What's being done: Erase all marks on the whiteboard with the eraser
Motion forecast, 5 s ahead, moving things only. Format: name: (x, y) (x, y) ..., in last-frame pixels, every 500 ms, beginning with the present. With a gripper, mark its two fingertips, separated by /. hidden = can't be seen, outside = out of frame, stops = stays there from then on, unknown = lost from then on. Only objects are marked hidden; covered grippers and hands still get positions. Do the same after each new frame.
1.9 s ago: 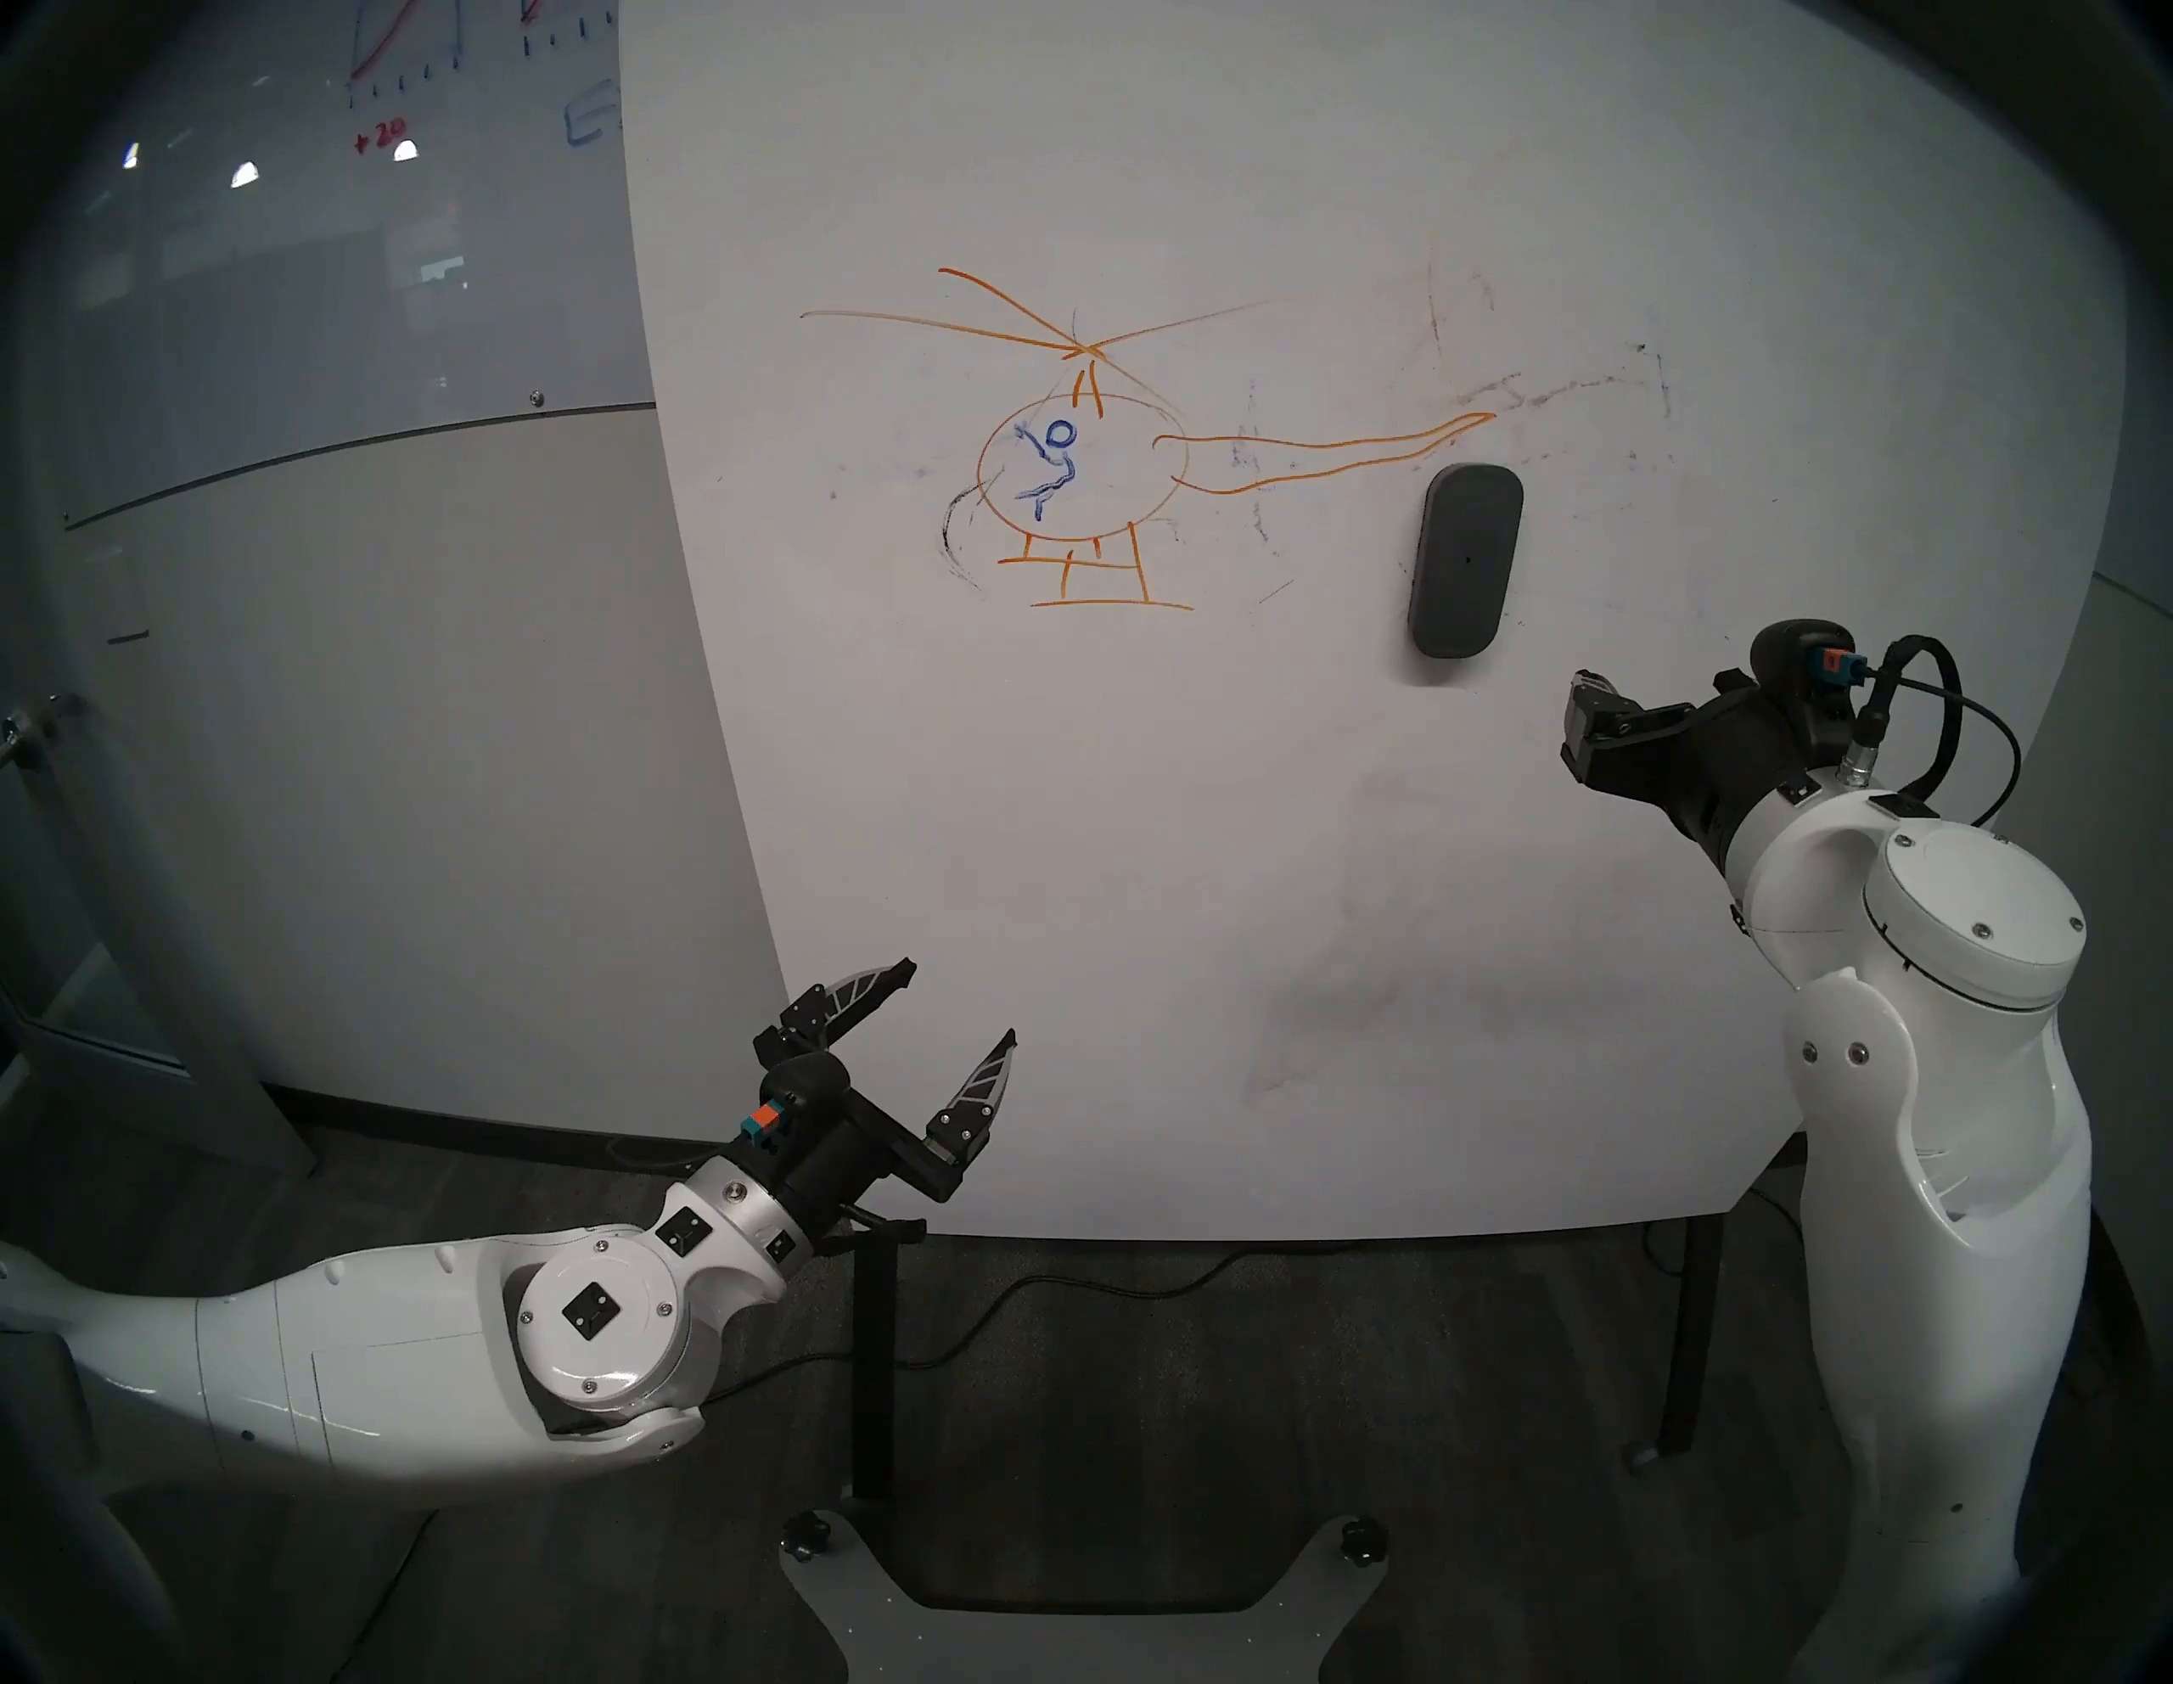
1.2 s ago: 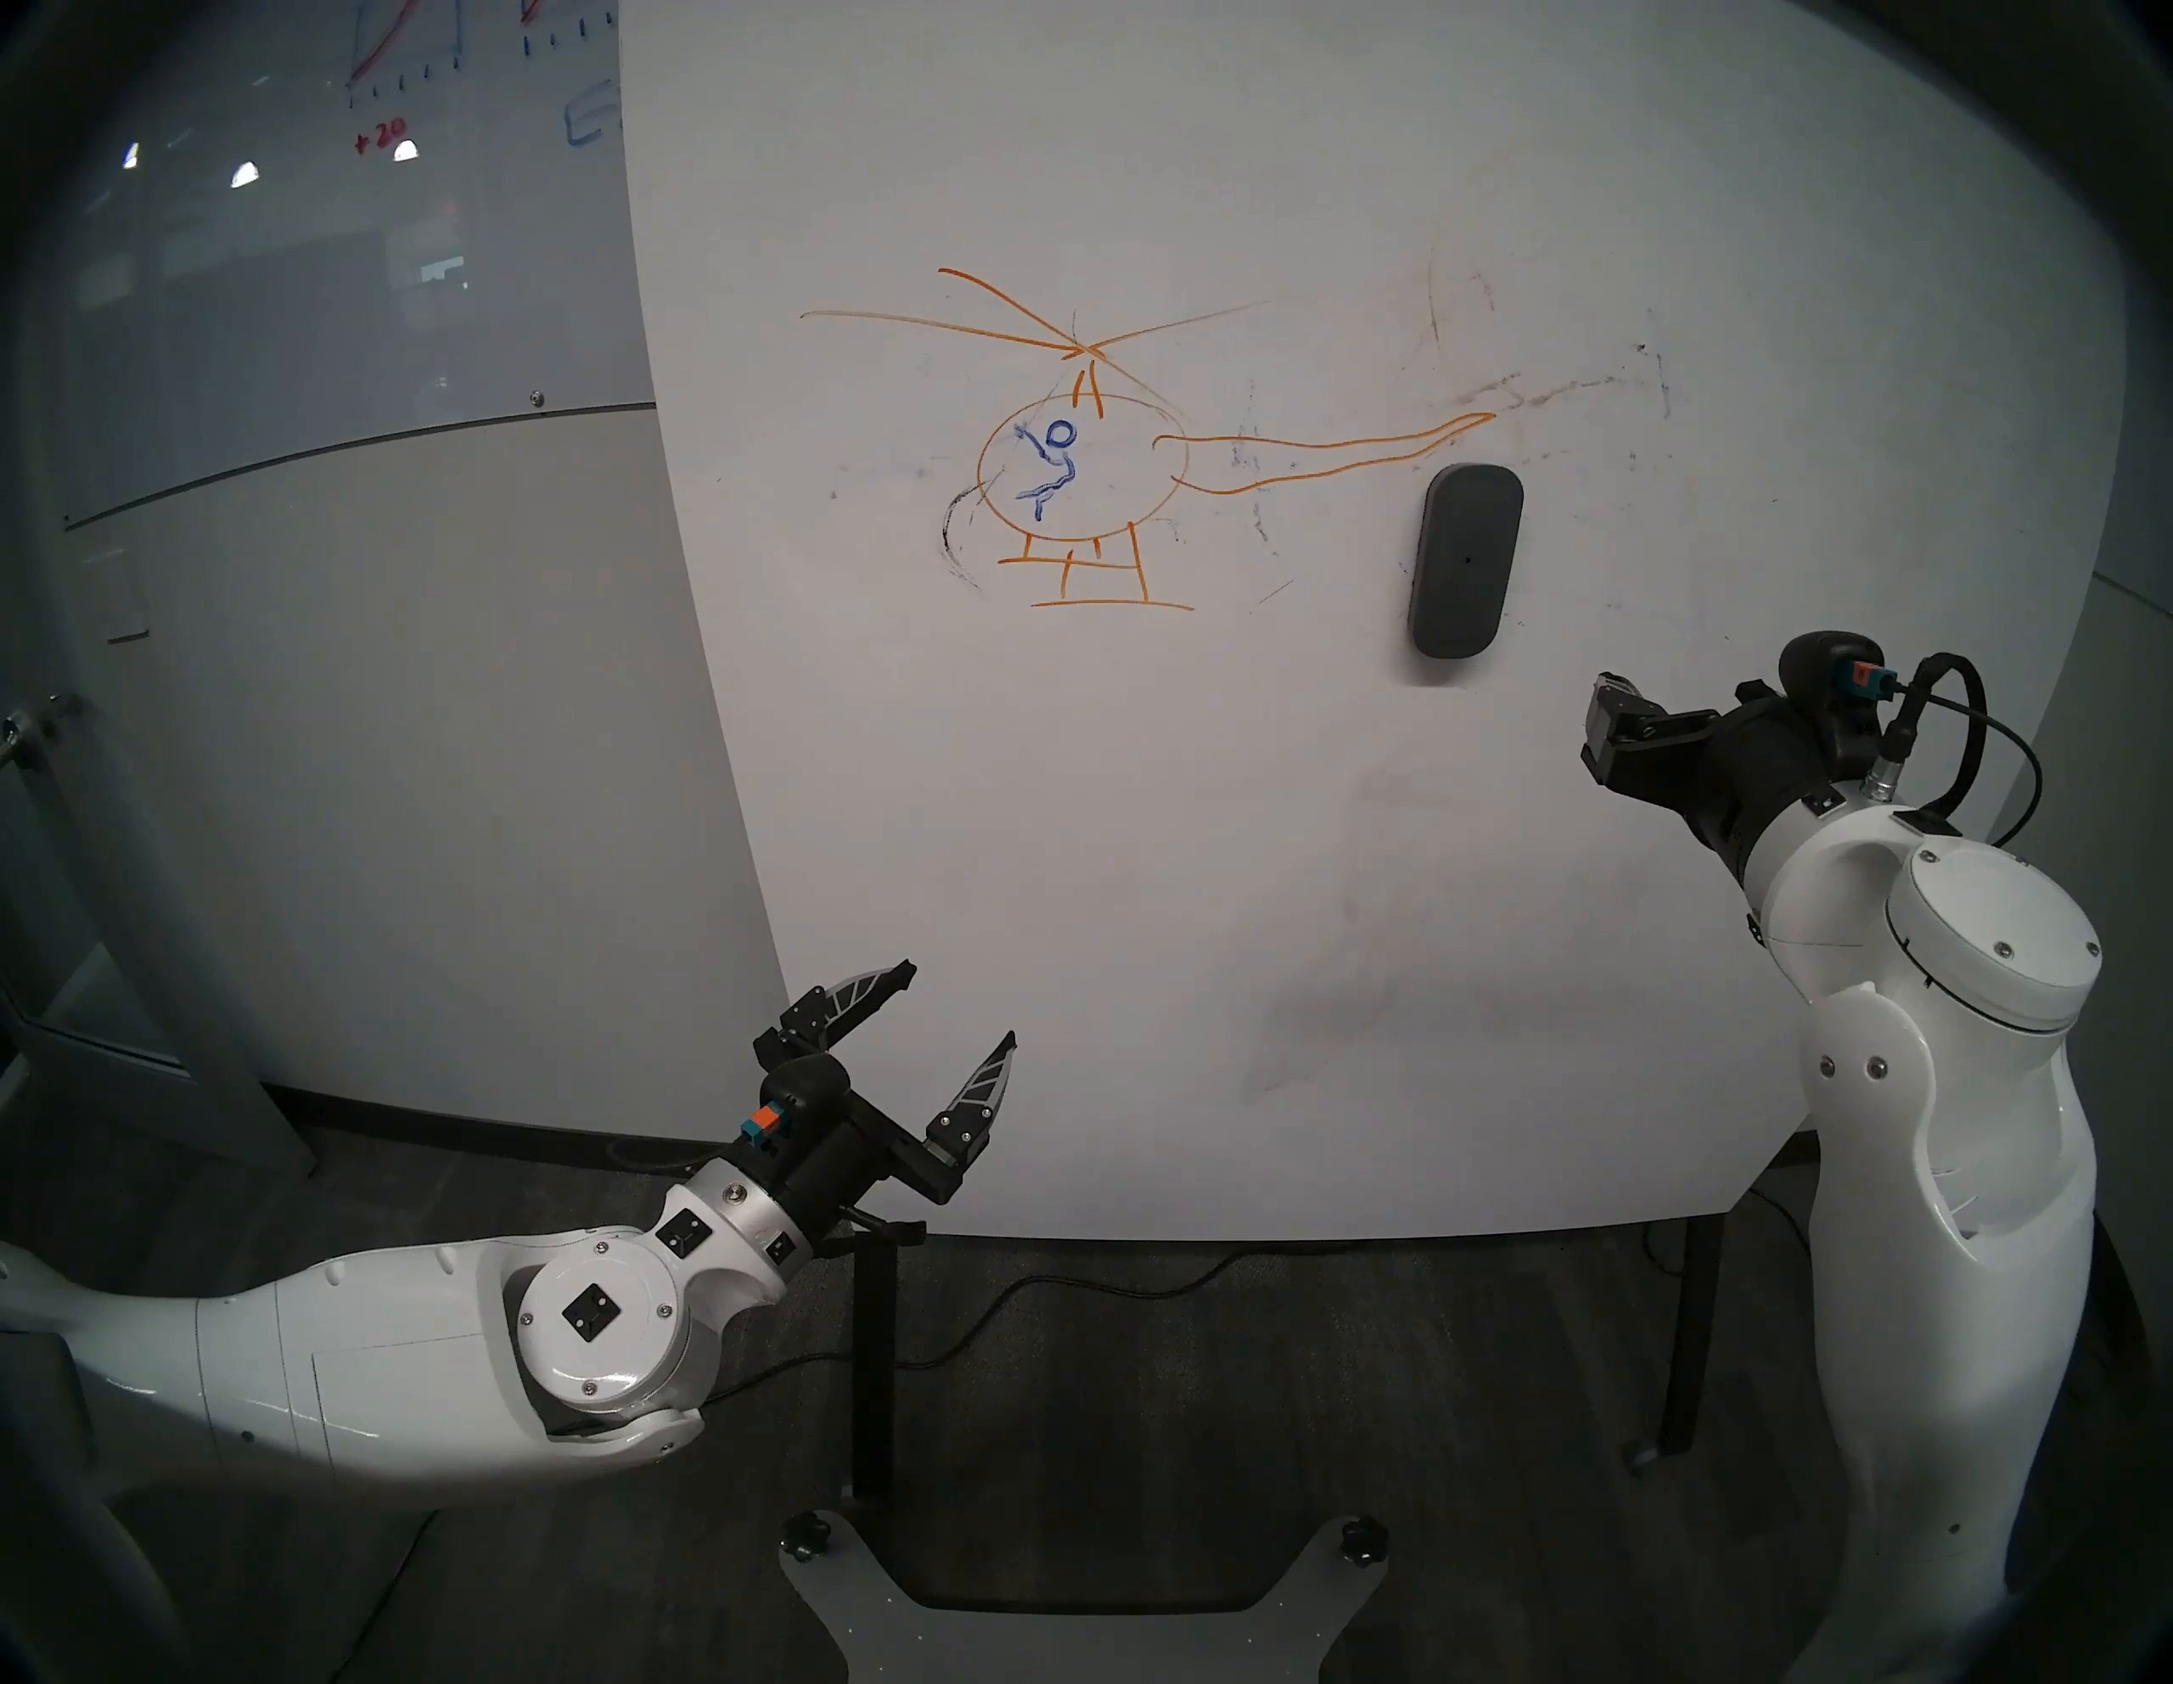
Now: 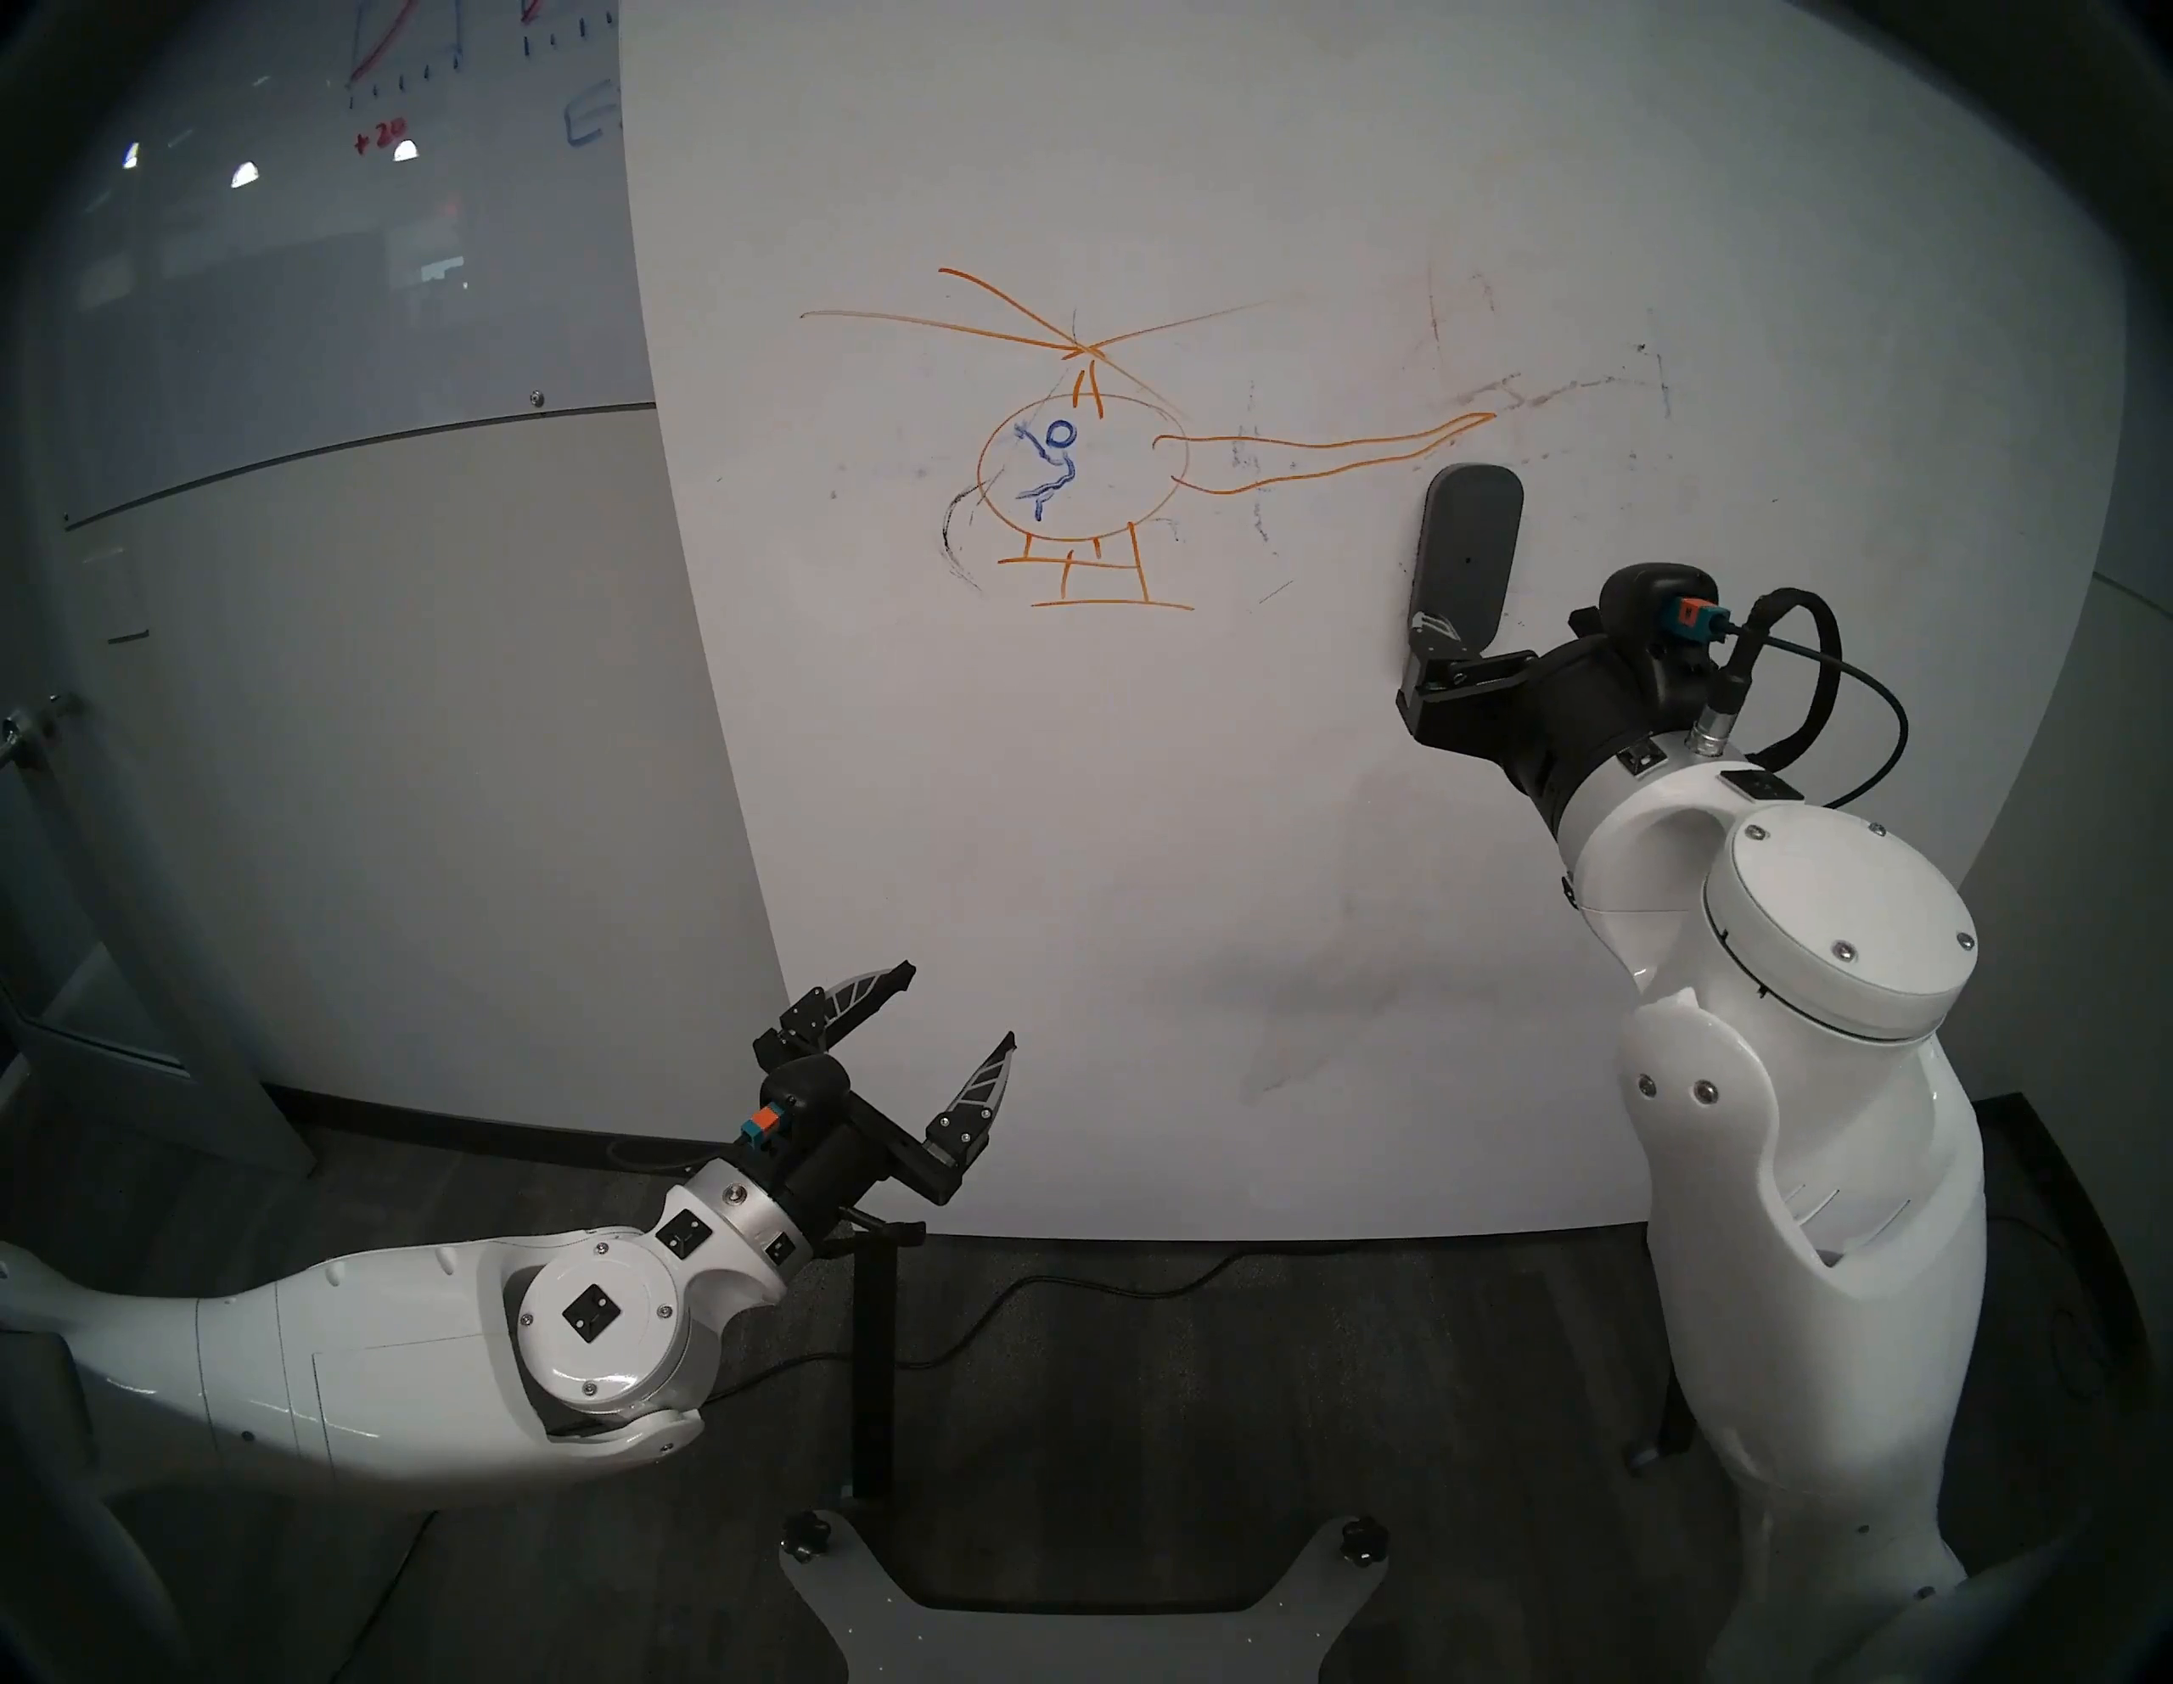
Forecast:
robot's right gripper: (1573, 623)/(1432, 620) (1563, 617)/(1419, 619) (1558, 623)/(1426, 628) (1531, 638)/(1406, 645) (1539, 614)/(1416, 619) (1529, 607)/(1408, 613) (1528, 587)/(1408, 592) (1521, 582)/(1404, 587) (1517, 570)/(1400, 575) stops

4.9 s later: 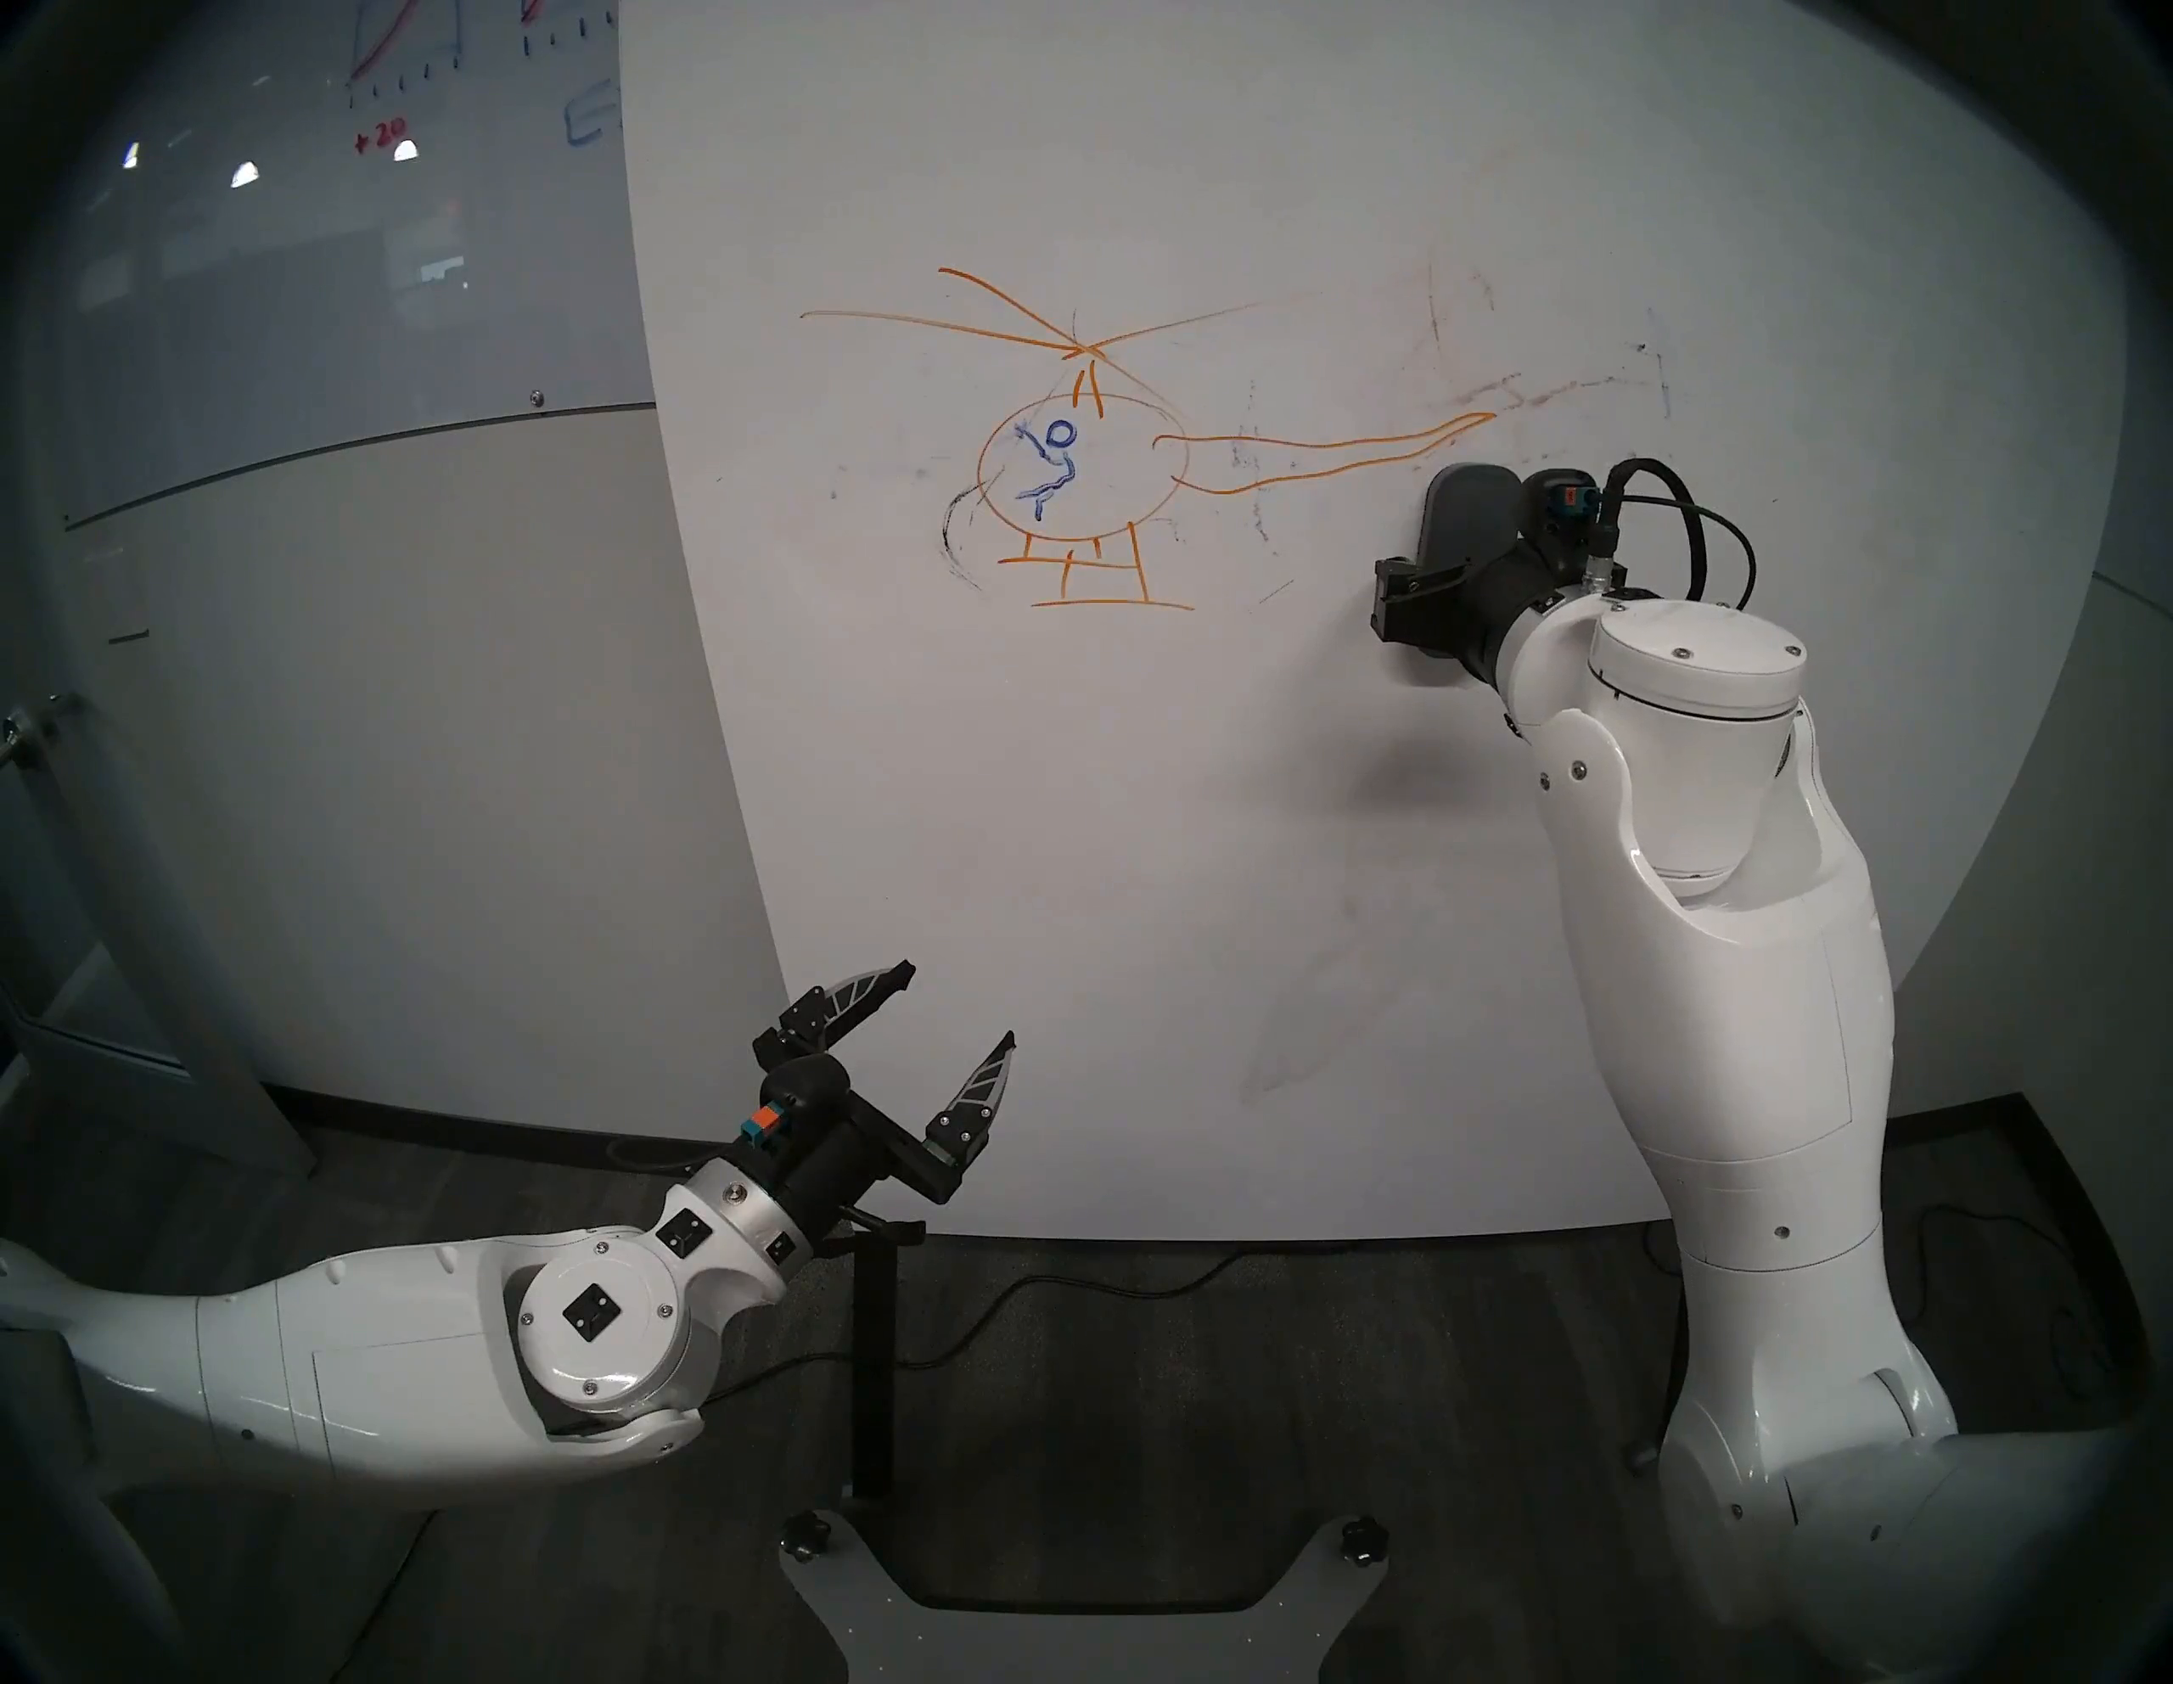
dark gray whiteboard eraser: (1467, 560) (1467, 560) (1467, 560) (1468, 560) (1470, 560) (1470, 559) (1486, 520) (1495, 484) (1466, 496) (1454, 497) (1467, 472)
robot's right gripper: (1517, 562)/(1399, 566) (1515, 560)/(1397, 564) (1524, 562)/(1408, 564) (1528, 562)/(1412, 563) (1498, 562)/(1441, 563) (1498, 559)/(1440, 561) (1514, 520)/(1458, 521) (1533, 486)/(1475, 487) (1497, 497)/(1440, 501) (1489, 493)/(1433, 498) (1503, 471)/(1447, 474)

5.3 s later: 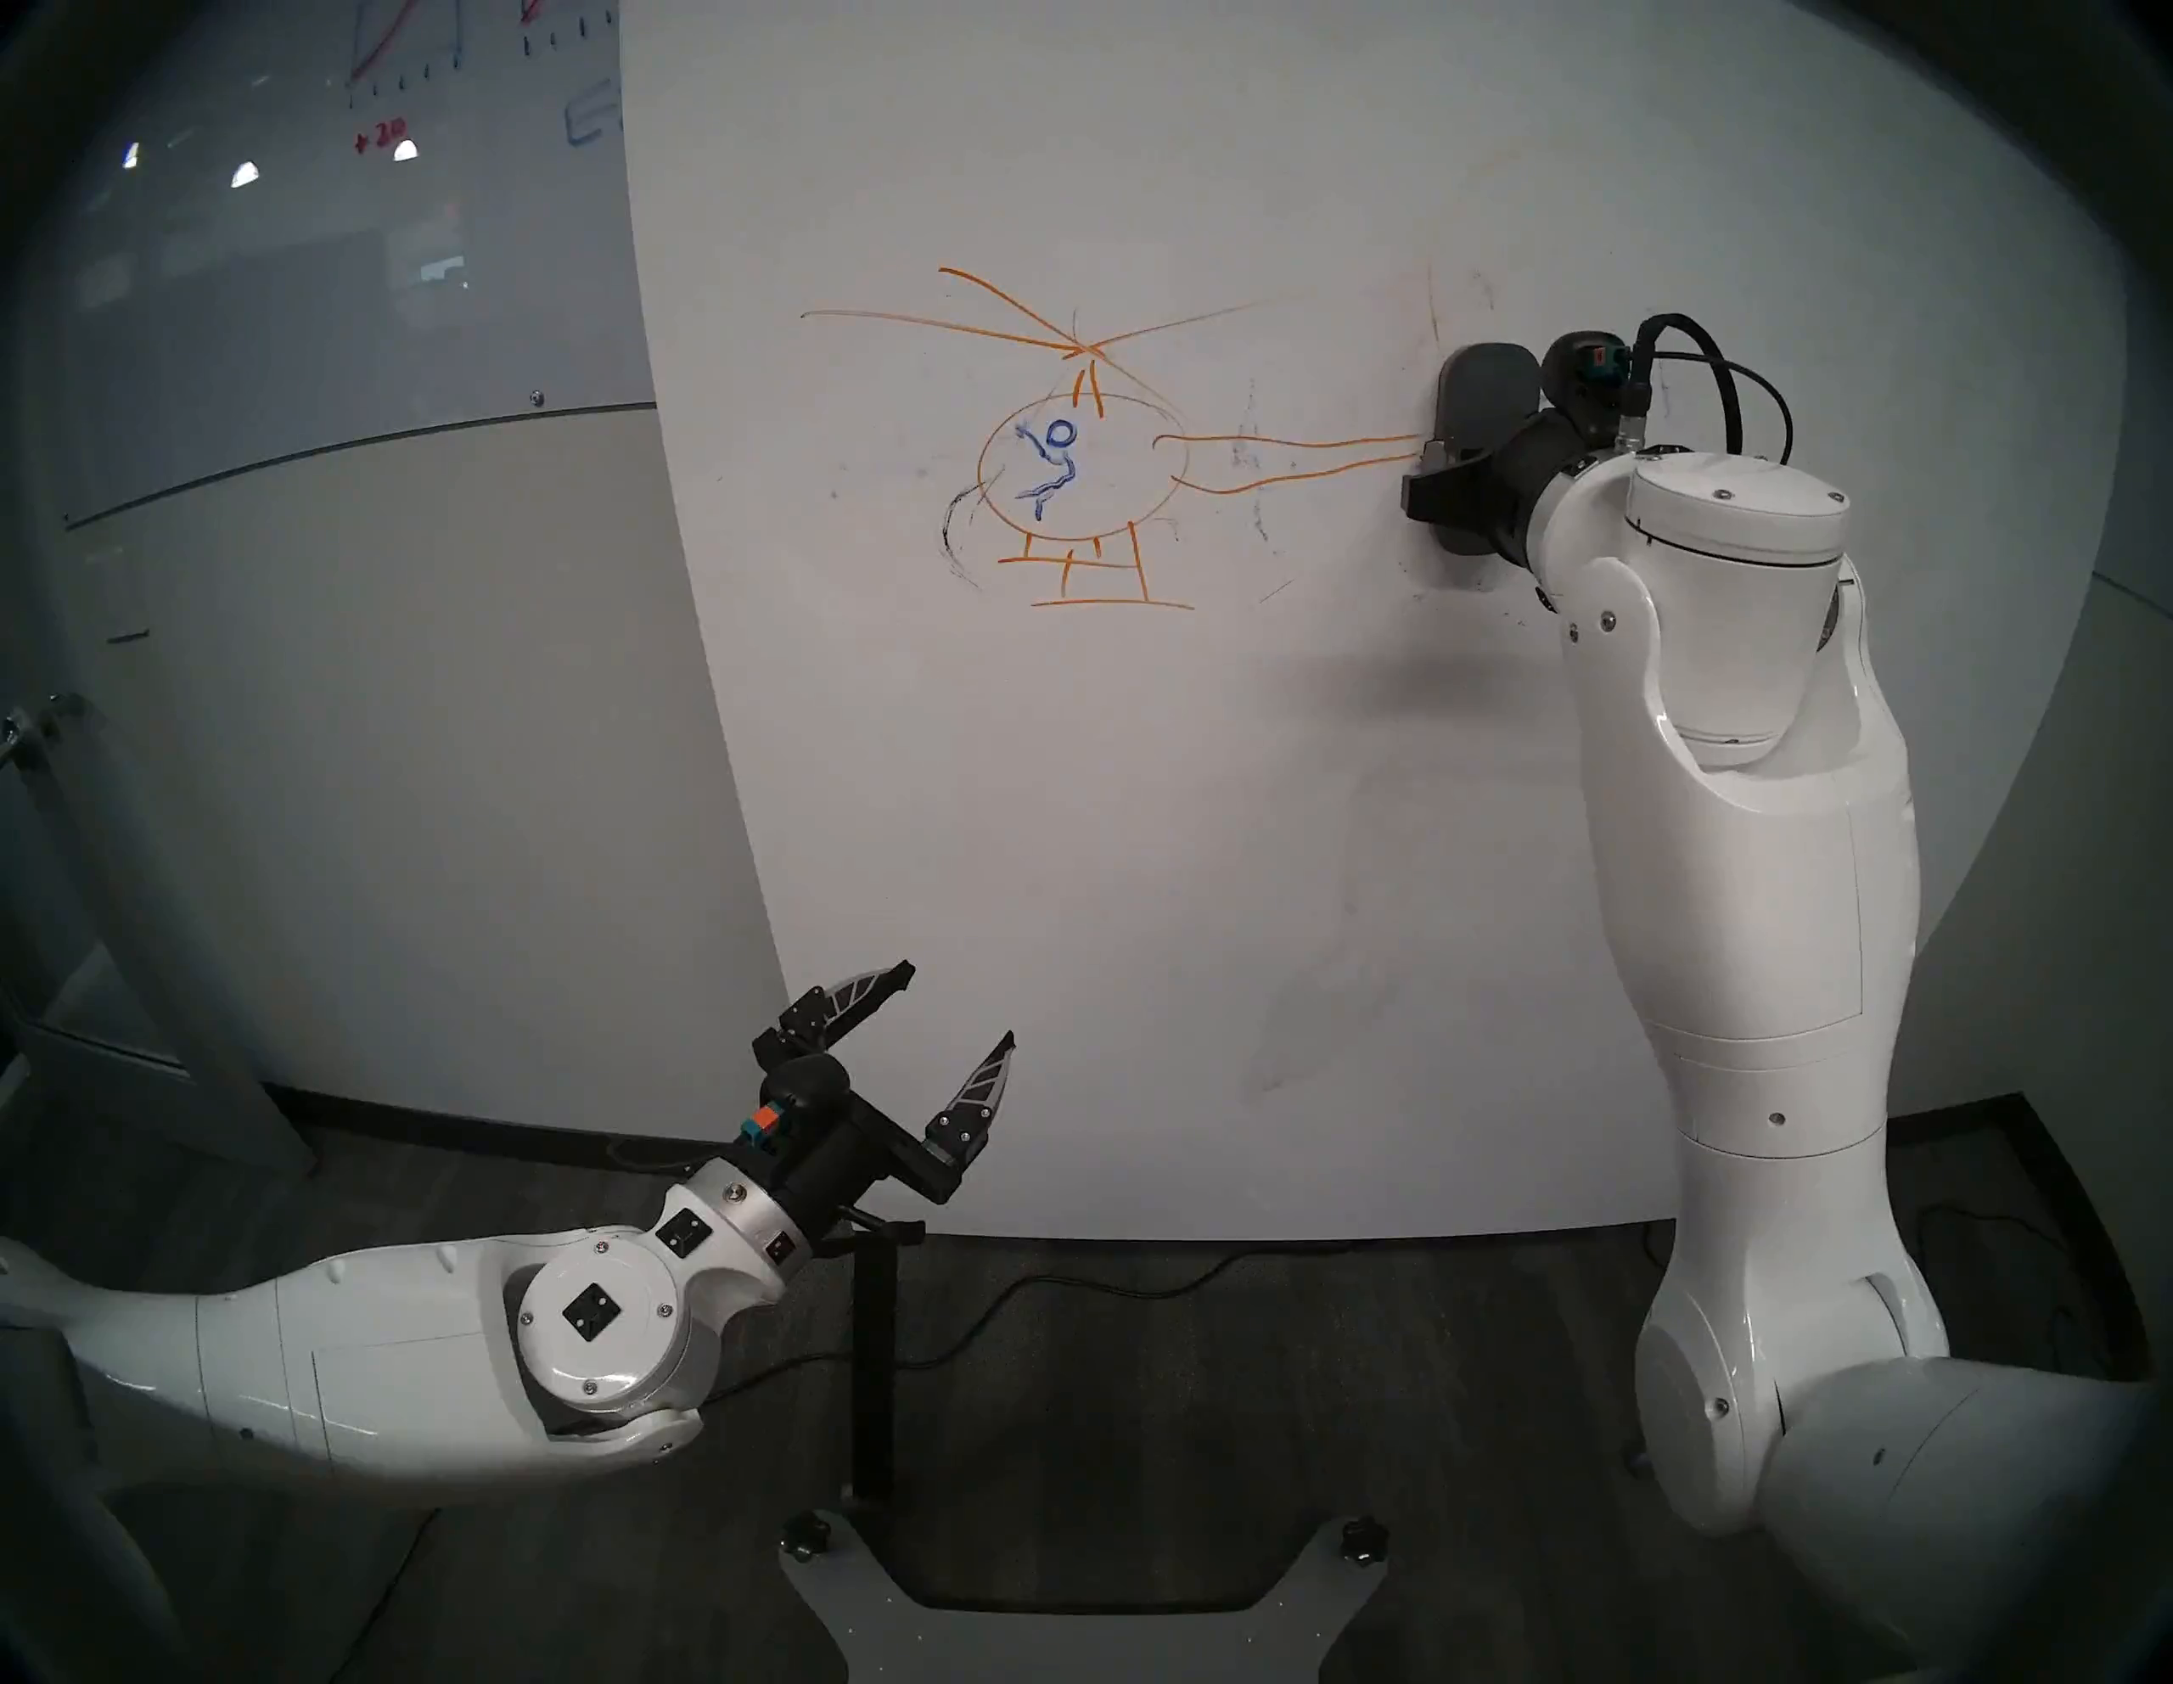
dark gray whiteboard eraser: (1480, 448) (1448, 464) (1423, 528) (1412, 531) (1409, 523) (1399, 512) (1381, 539) (1367, 572) (1365, 567) (1362, 536) (1359, 503)
robot's right gripper: (1517, 445)/(1459, 447) (1478, 461)/(1418, 467) (1460, 526)/(1402, 534) (1444, 528)/(1389, 538) (1441, 513)/(1385, 523) (1439, 492)/(1383, 502) (1402, 549)/(1347, 562) (1399, 560)/(1345, 574) (1396, 556)/(1342, 570) (1393, 526)/(1339, 541) (1390, 486)/(1334, 502)

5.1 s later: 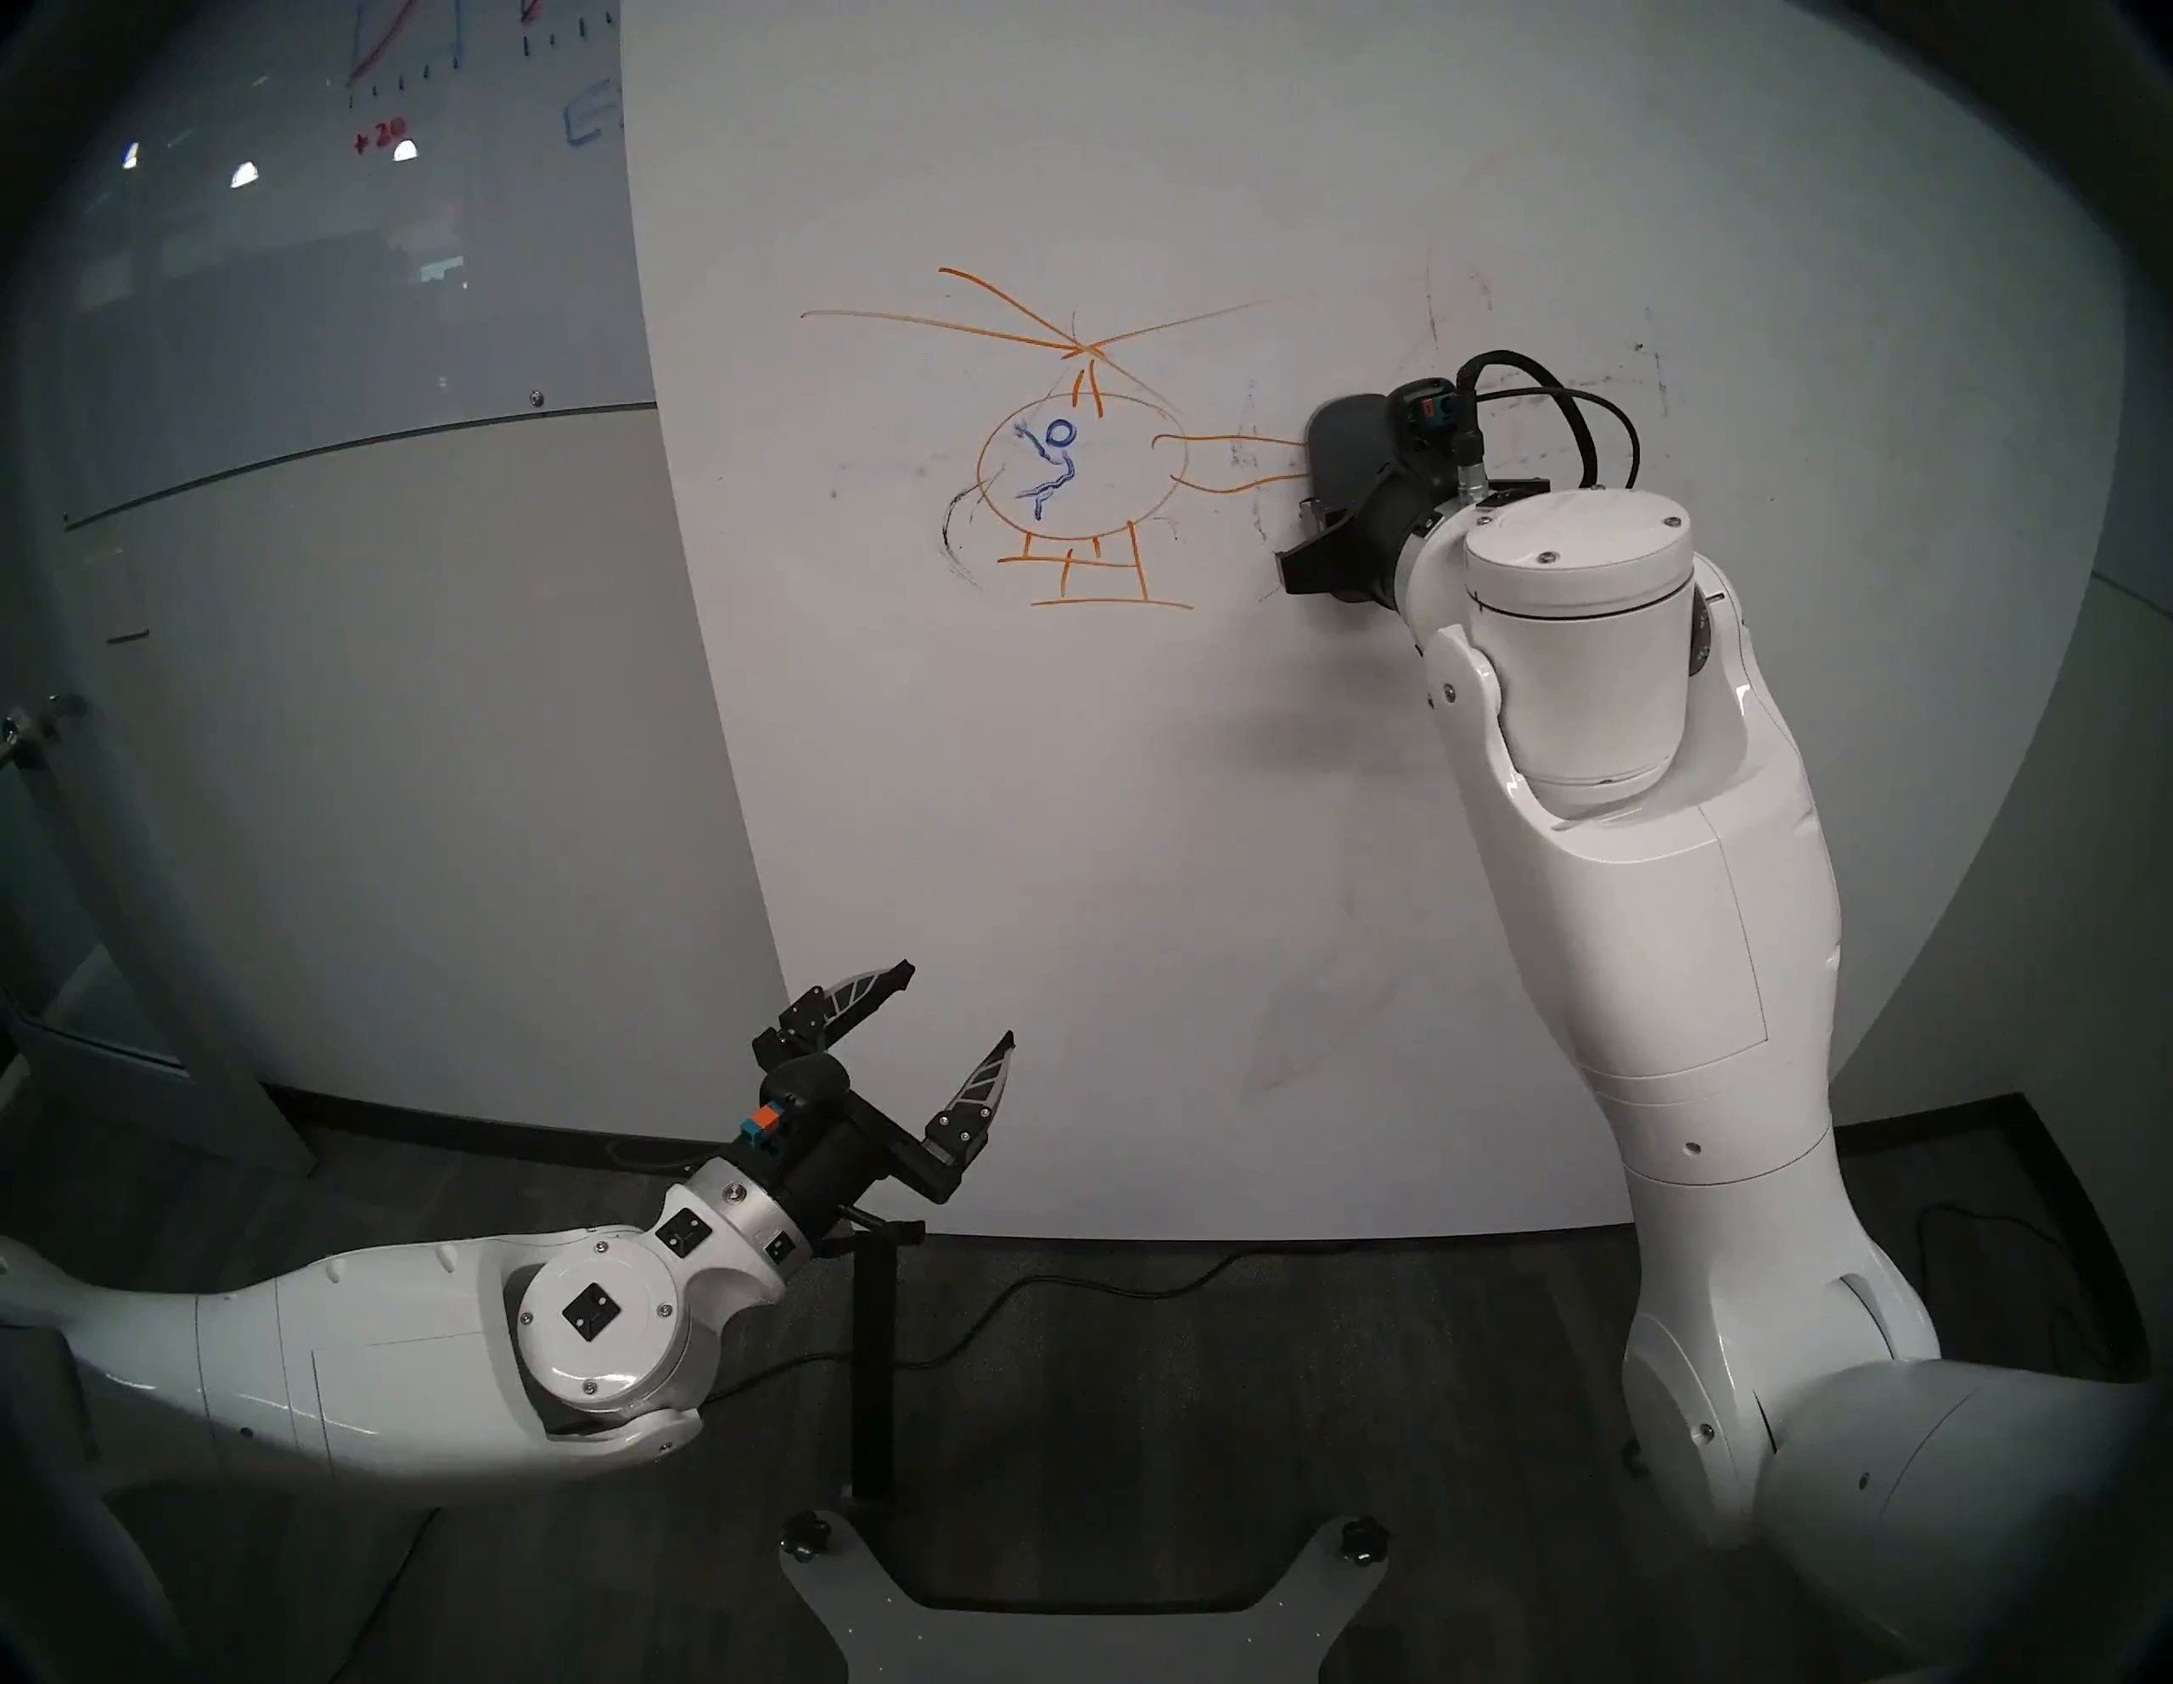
dark gray whiteboard eraser: (1358, 496) (1348, 496) (1331, 526) (1330, 524) (1327, 513) (1321, 493) (1304, 465) (1294, 526) stops
robot's right gripper: (1389, 482)/(1333, 498) (1381, 483)/(1324, 500) (1360, 516)/(1305, 533) (1360, 511)/(1305, 529) (1357, 498)/(1302, 516) (1353, 478)/(1297, 497) (1334, 450)/(1277, 470) (1326, 510)/(1270, 530) (1324, 541)/(1269, 561) stops

